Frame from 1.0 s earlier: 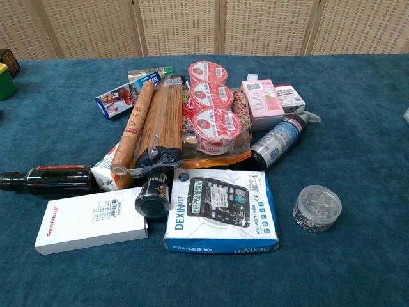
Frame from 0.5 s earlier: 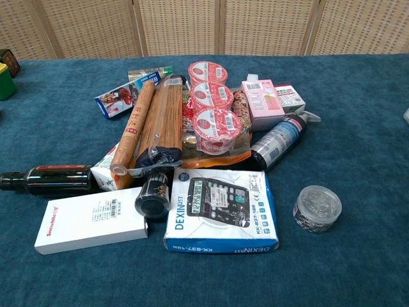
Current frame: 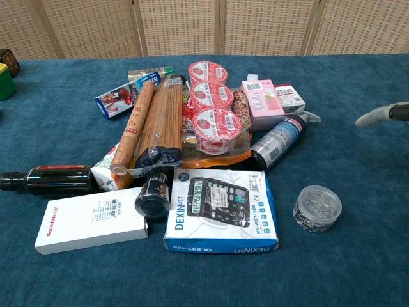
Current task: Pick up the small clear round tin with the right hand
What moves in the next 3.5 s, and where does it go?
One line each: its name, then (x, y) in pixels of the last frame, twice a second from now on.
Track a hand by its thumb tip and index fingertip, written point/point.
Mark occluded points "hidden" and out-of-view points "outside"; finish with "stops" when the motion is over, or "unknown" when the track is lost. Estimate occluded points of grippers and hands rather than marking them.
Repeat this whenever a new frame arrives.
small clear round tin: (317, 209) (317, 209) (317, 209) (317, 209) (326, 217) (329, 208) (338, 153) (339, 72)
five-fingered robot hand: (408, 195)/(356, 123) (372, 216)/(307, 143) (354, 231)/(294, 158) (341, 241)/(283, 168) (332, 242)/(286, 185) (329, 228)/(298, 186) (336, 170)/(310, 132) (337, 88)/(313, 51)

